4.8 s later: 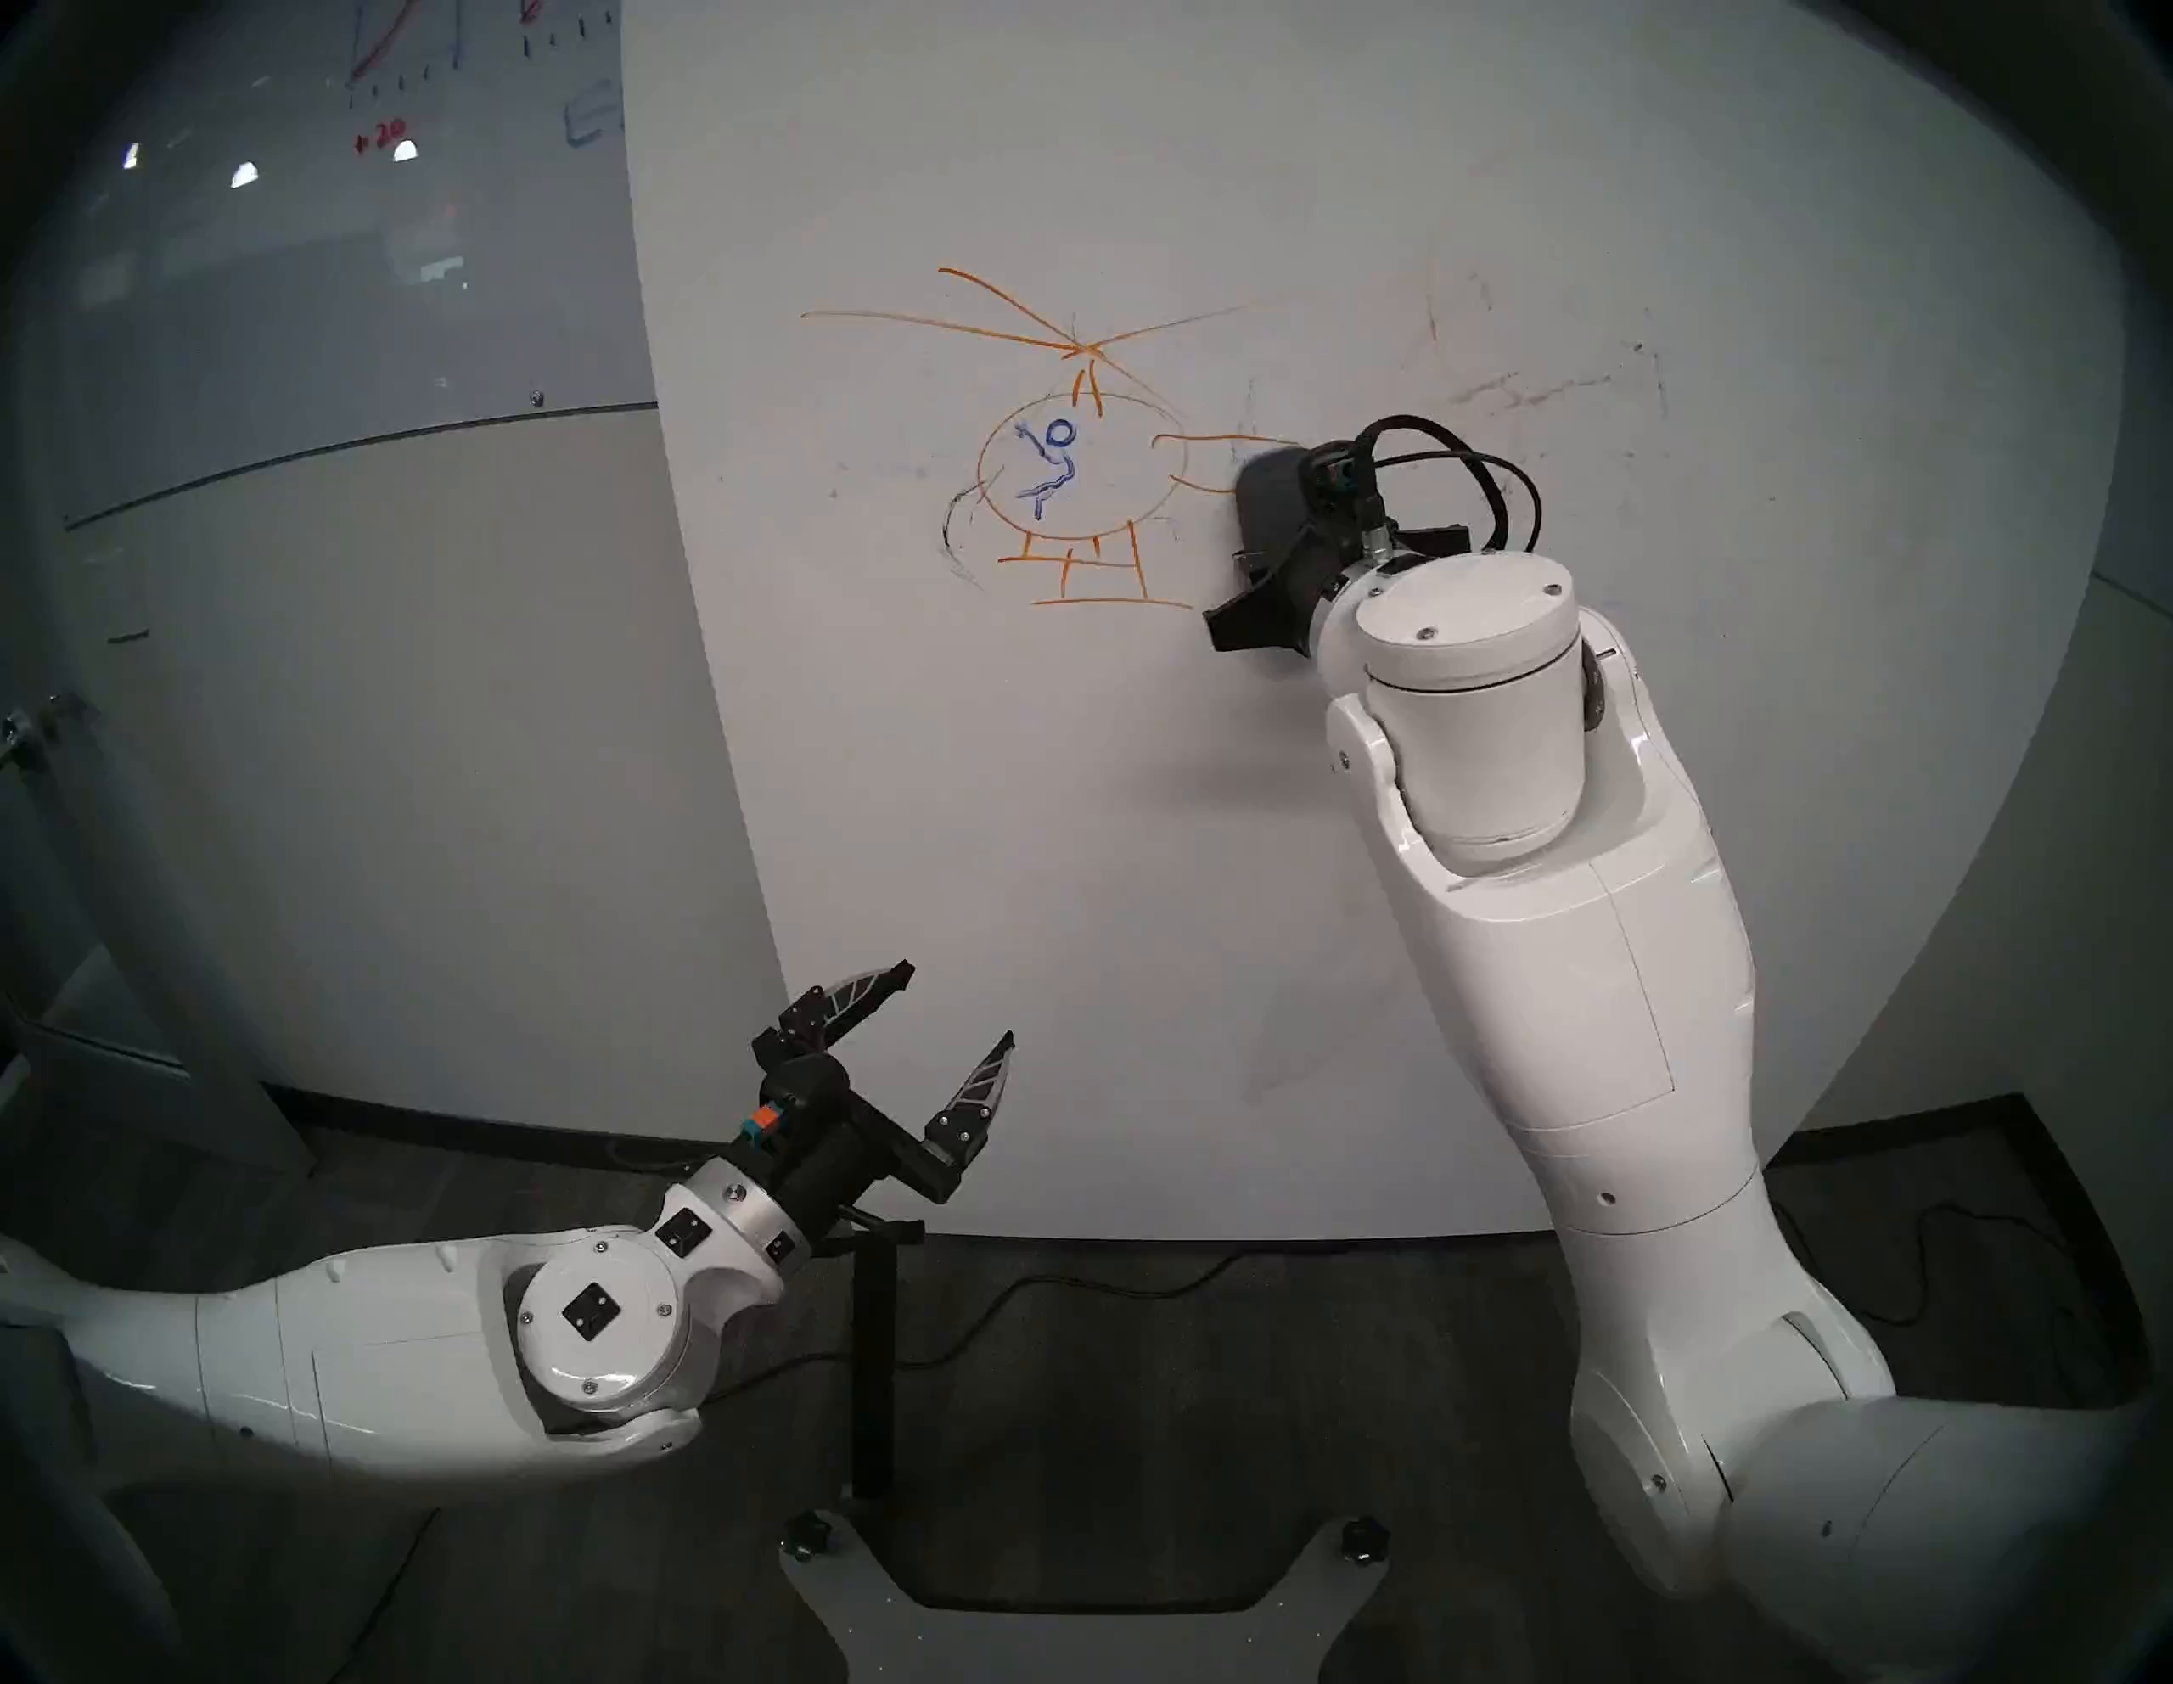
dark gray whiteboard eraser: (1290, 547) (1290, 533) (1287, 523) (1293, 525) (1300, 528) (1300, 539) (1291, 561) (1273, 574) (1253, 572) (1244, 546) (1237, 529)
robot's right gripper: (1318, 530)/(1265, 549) (1318, 519)/(1264, 537) (1316, 508)/(1261, 527) (1329, 502)/(1273, 519) (1356, 512)/(1300, 529) (1322, 514)/(1266, 532) (1322, 540)/(1266, 559) (1302, 559)/(1246, 579) (1280, 554)/(1226, 574) (1274, 525)/(1220, 546) (1268, 507)/(1213, 528)

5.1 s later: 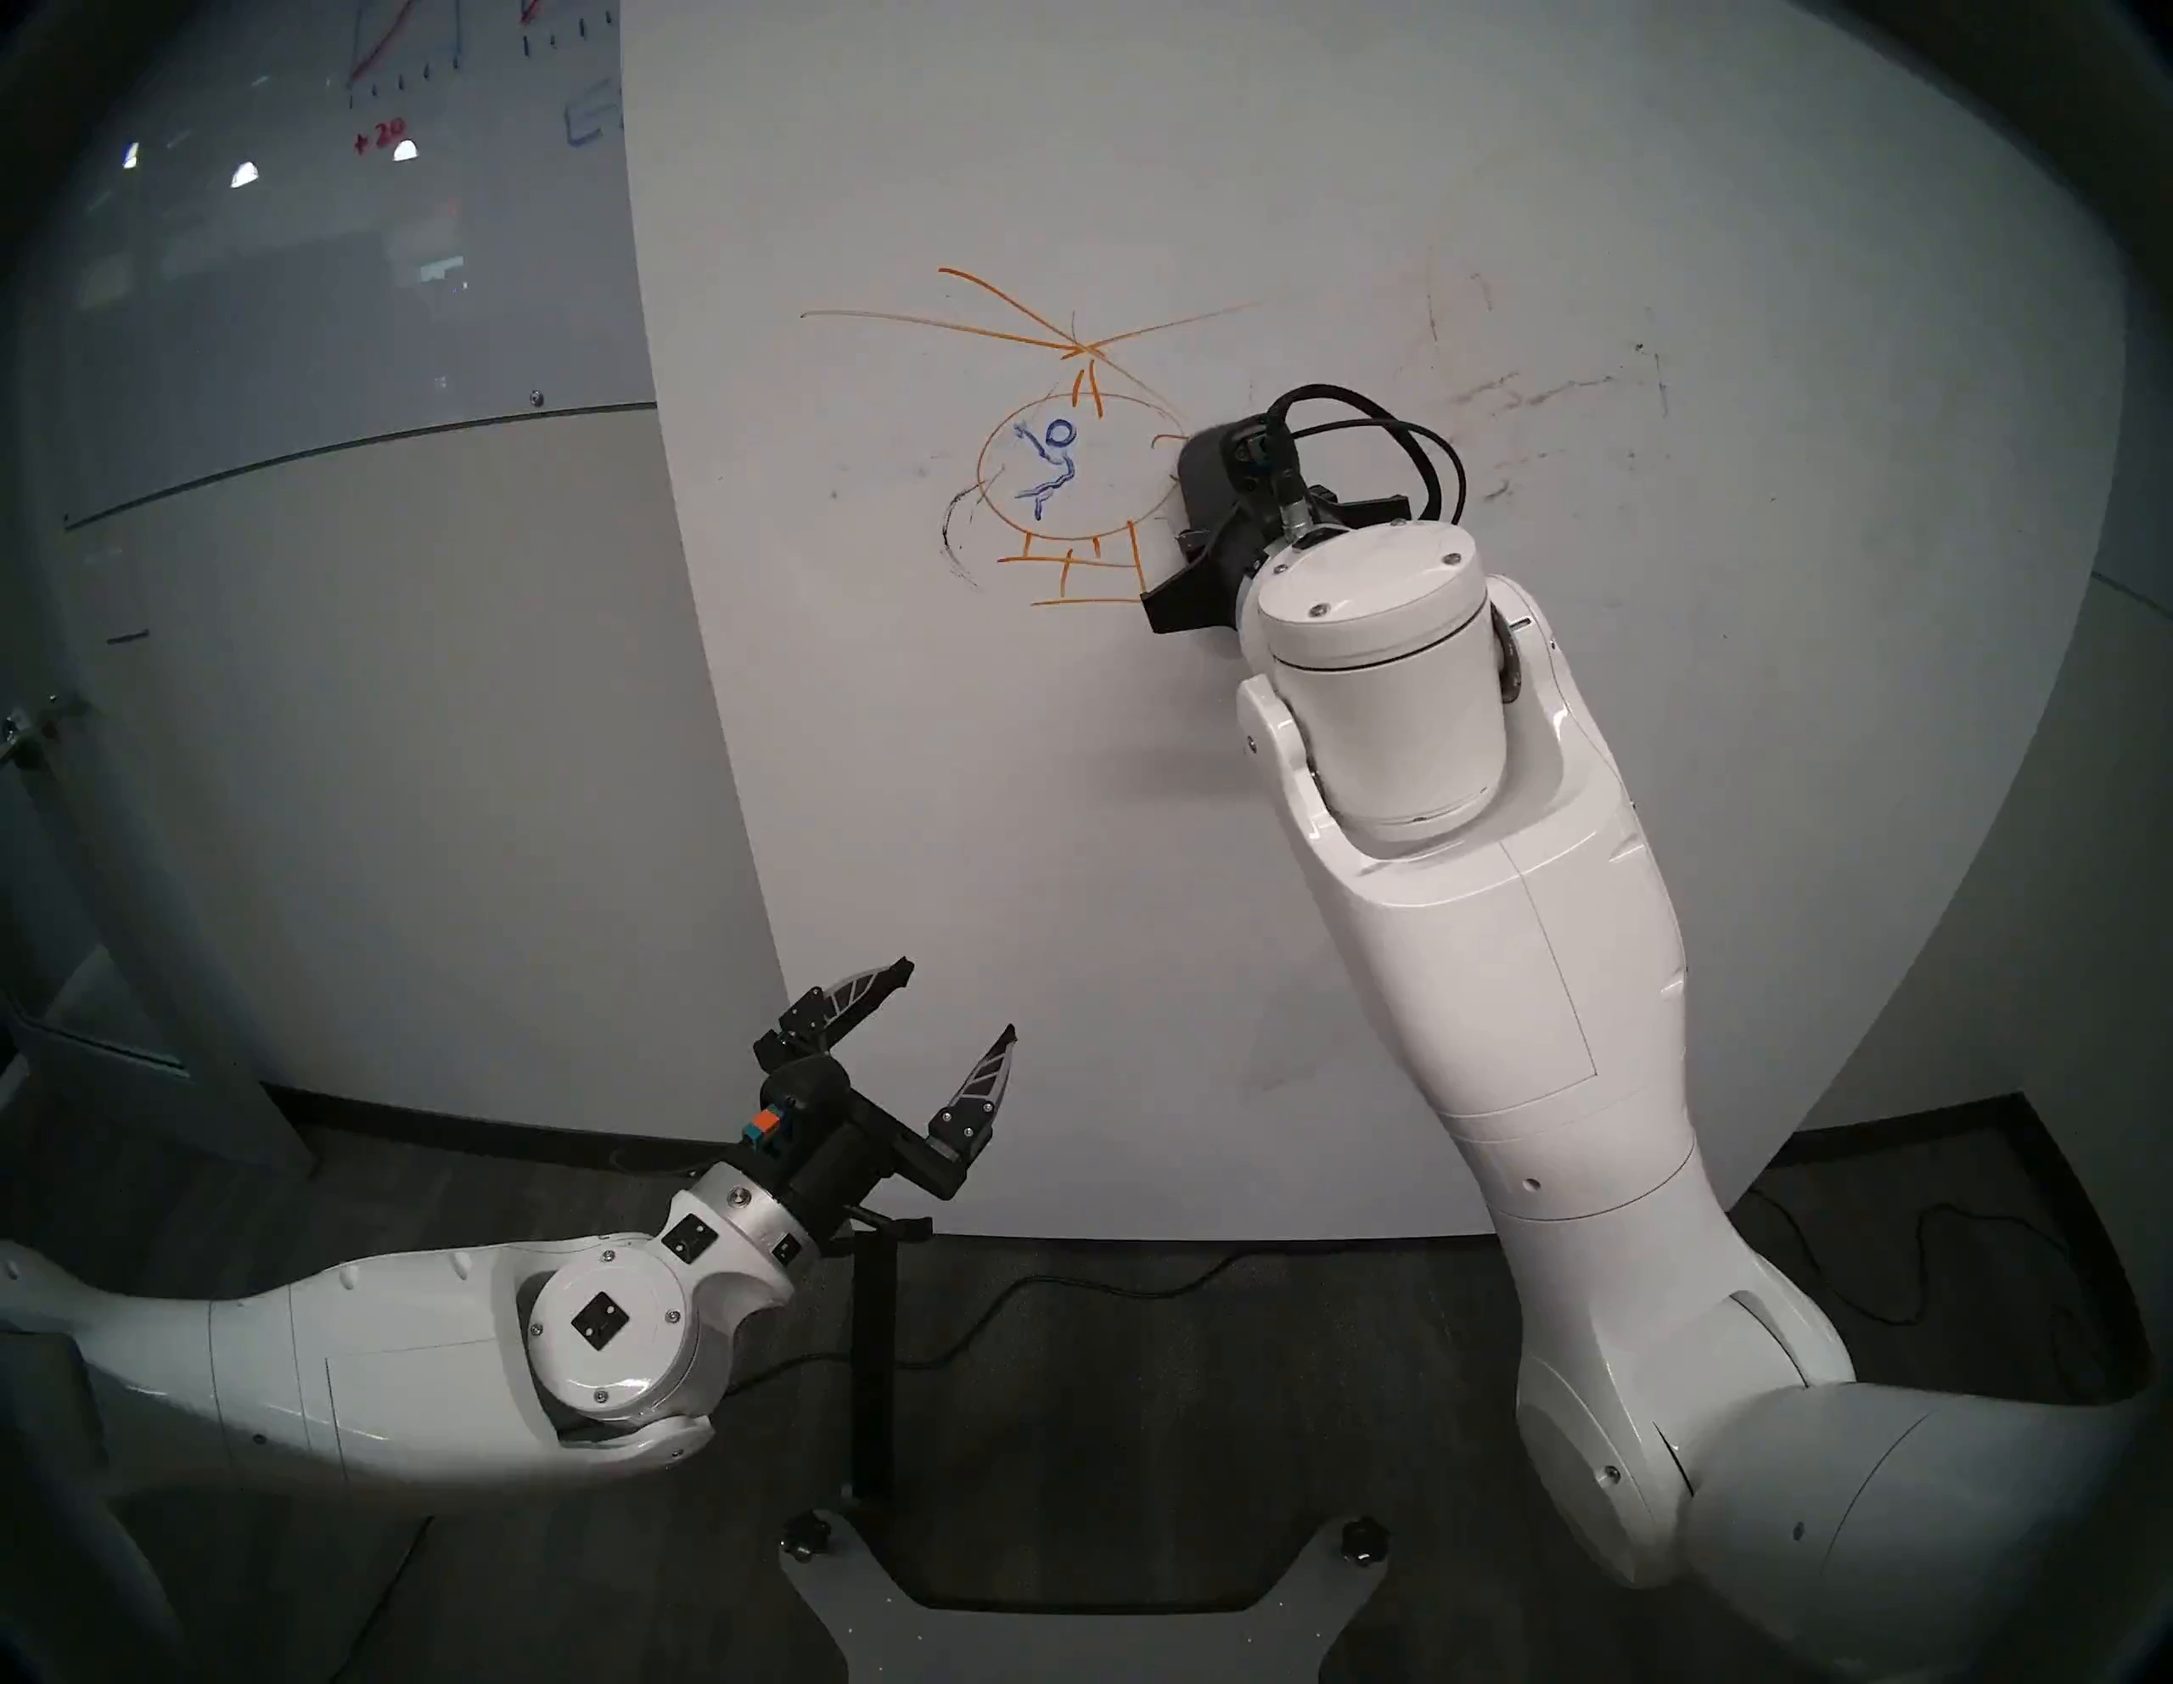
dark gray whiteboard eraser: (1236, 526) (1216, 499) (1181, 455) (1192, 453) (1202, 451) (1205, 451) (1205, 451) (1205, 451) (1202, 445) (1244, 469) (1285, 494)
robot's right gripper: (1267, 505)/(1212, 527) (1245, 478)/(1190, 499) (1212, 427)/(1155, 449) (1224, 436)/(1168, 458) (1242, 433)/(1186, 455) (1243, 433)/(1188, 456) (1244, 433)/(1189, 456) (1244, 433)/(1189, 456) (1240, 426)/(1185, 450) (1251, 438)/(1196, 462) (1343, 484)/(1287, 505)

